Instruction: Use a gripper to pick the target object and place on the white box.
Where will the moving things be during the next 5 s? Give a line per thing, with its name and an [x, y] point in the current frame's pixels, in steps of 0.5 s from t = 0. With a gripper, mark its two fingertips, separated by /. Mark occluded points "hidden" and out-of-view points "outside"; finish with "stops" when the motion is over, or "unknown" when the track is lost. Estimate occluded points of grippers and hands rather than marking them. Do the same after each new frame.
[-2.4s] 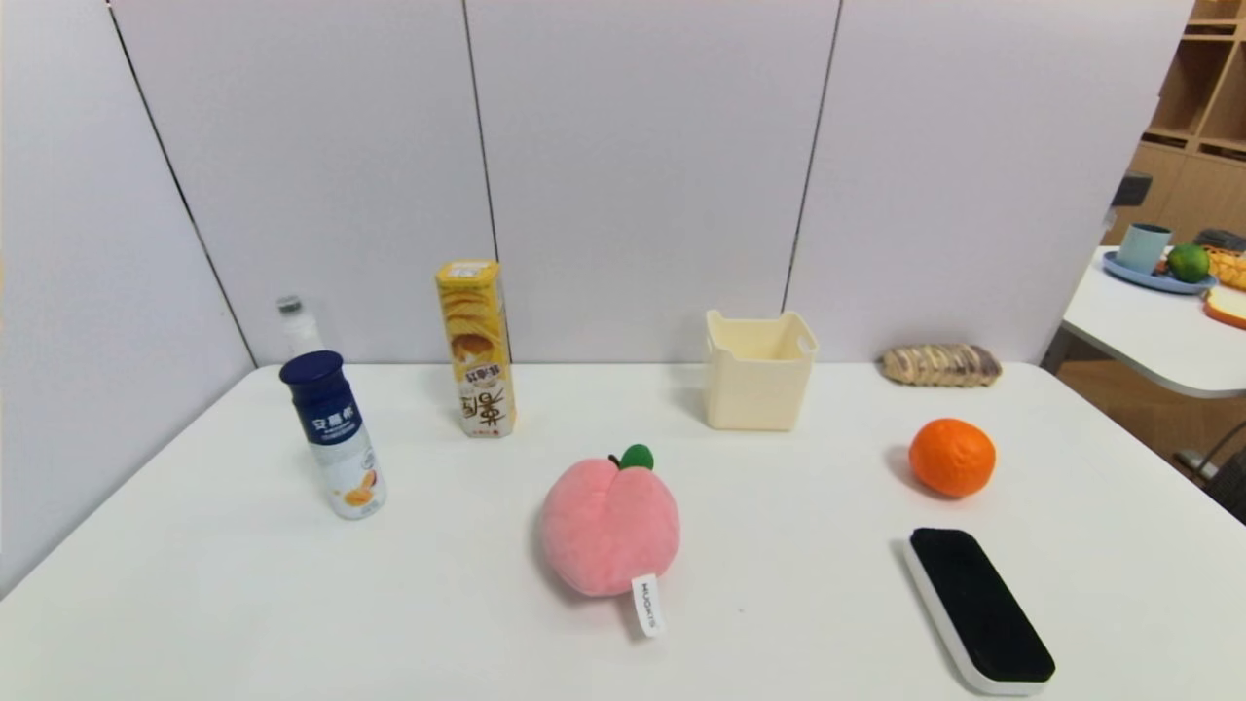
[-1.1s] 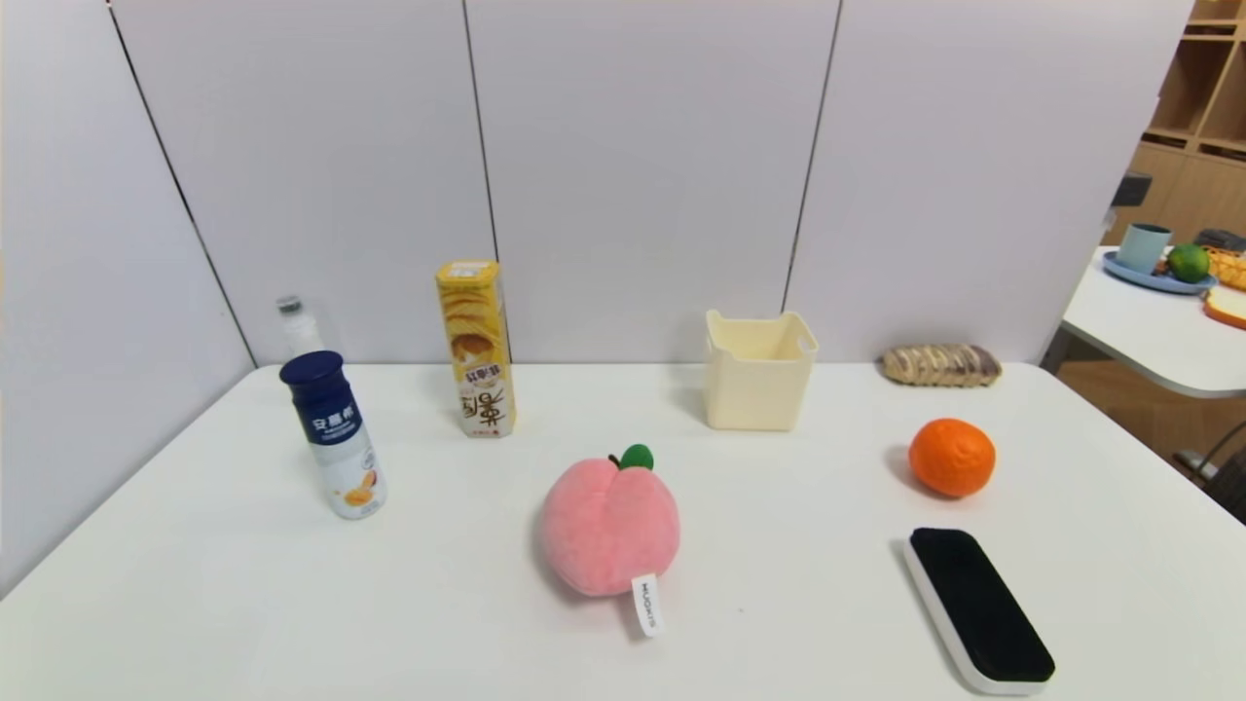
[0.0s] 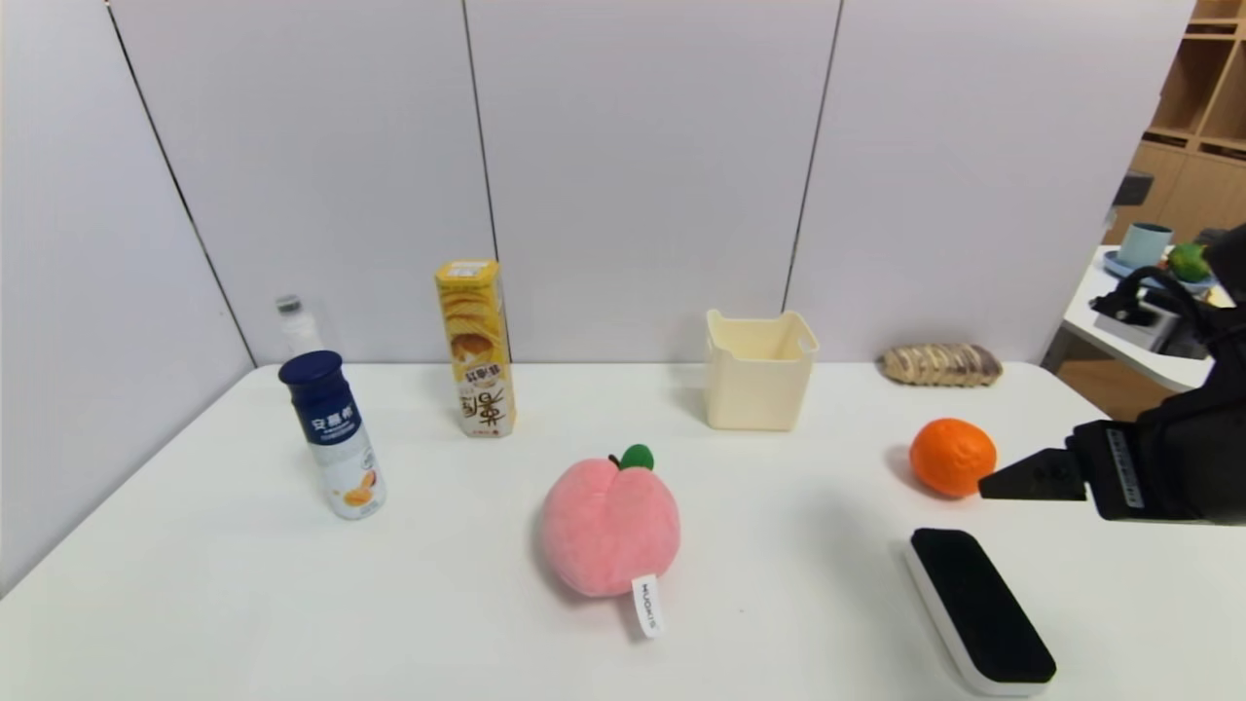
black and white board eraser: [977, 609] [977, 609] [977, 609] [977, 609] [977, 609] [977, 609] [977, 609] [977, 609] [973, 604] [971, 578] [949, 504]
robot's right gripper: [994, 494]/[1119, 501] [960, 546]/[1093, 569] [938, 574]/[1073, 595] [935, 599]/[1068, 618] [924, 598]/[1055, 619] [918, 600]/[1047, 622] [913, 608]/[1041, 628] [919, 610]/[1031, 628] [941, 613]/[1012, 624] [943, 598]/[1013, 609] [914, 509]/[980, 520]

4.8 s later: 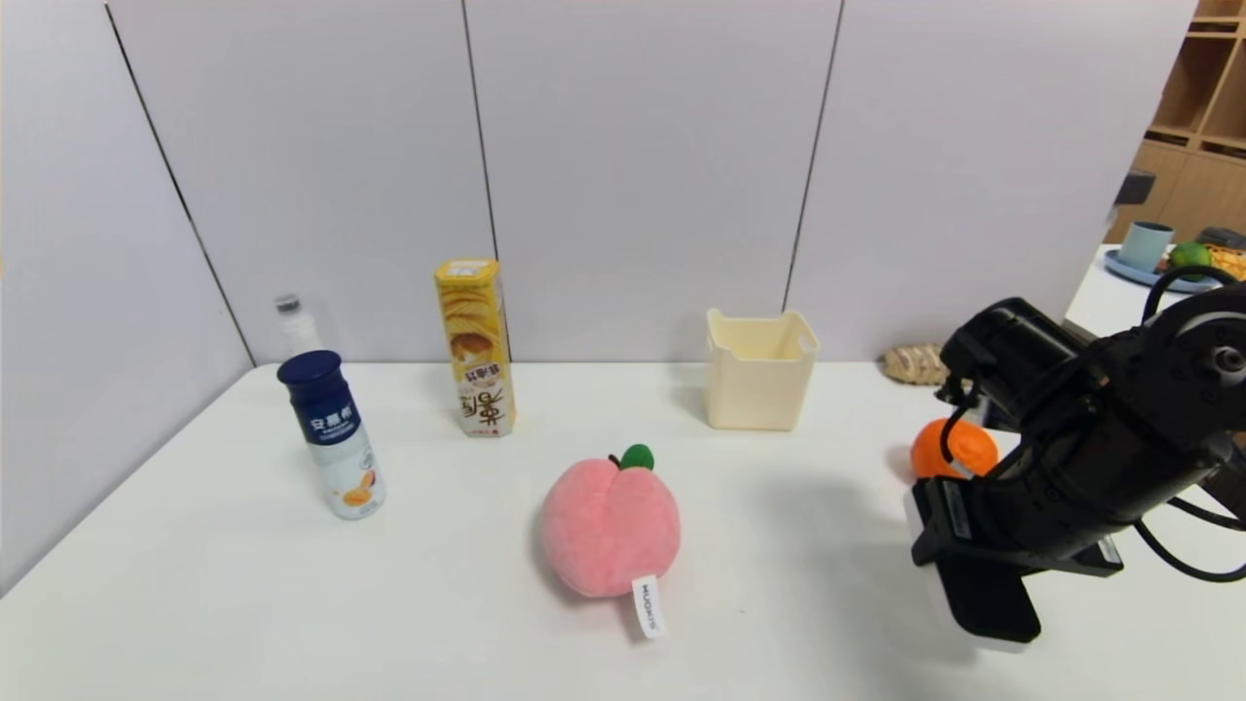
black and white board eraser: [970, 563] [911, 418] [823, 278] [798, 292] [774, 296] [762, 283] [759, 291] [754, 298] [755, 333] [756, 360] [753, 370]
robot's right gripper: [932, 563]/[1002, 574] [875, 414]/[935, 423] [793, 274]/[842, 283] [763, 273]/[808, 278] [748, 300]/[792, 303] [737, 284]/[779, 288] [735, 292]/[776, 295] [733, 298]/[773, 300] [726, 304]/[776, 307] [722, 296]/[788, 299] [764, 233]/[851, 240]

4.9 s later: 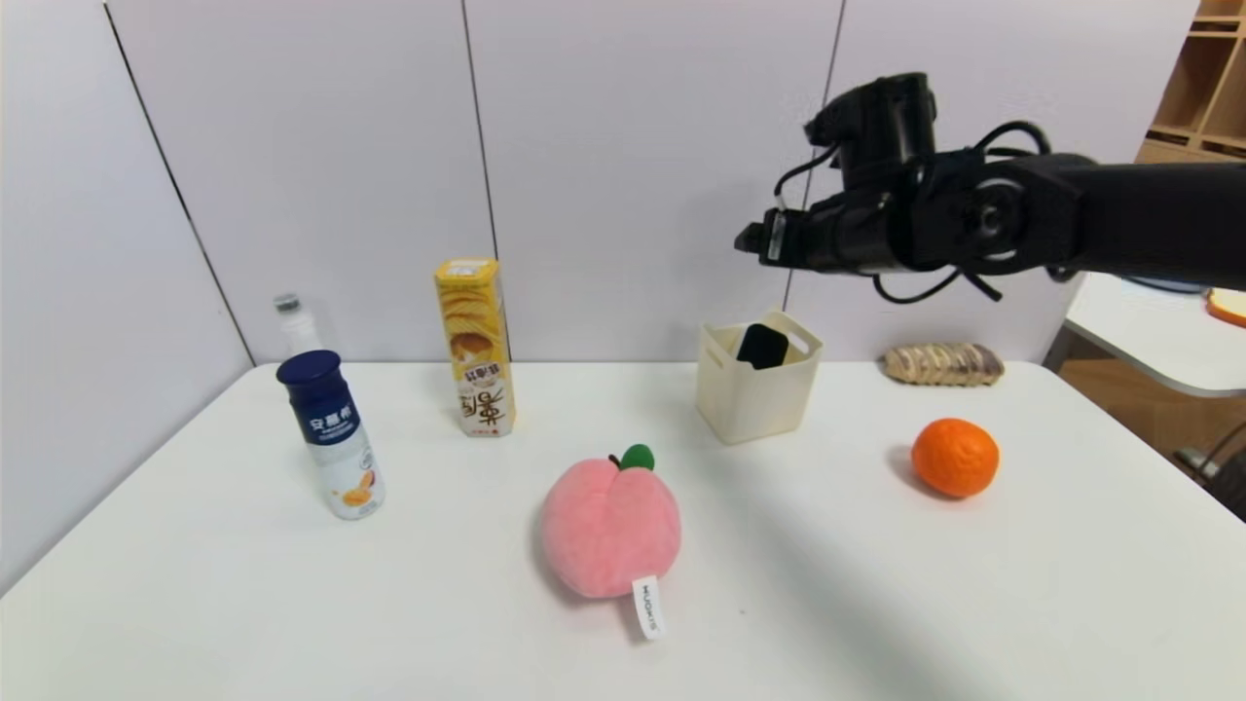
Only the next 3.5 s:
robot's right gripper: [743, 244]/[822, 251] [903, 262]/[1021, 272] [1224, 460]/outside outside stops

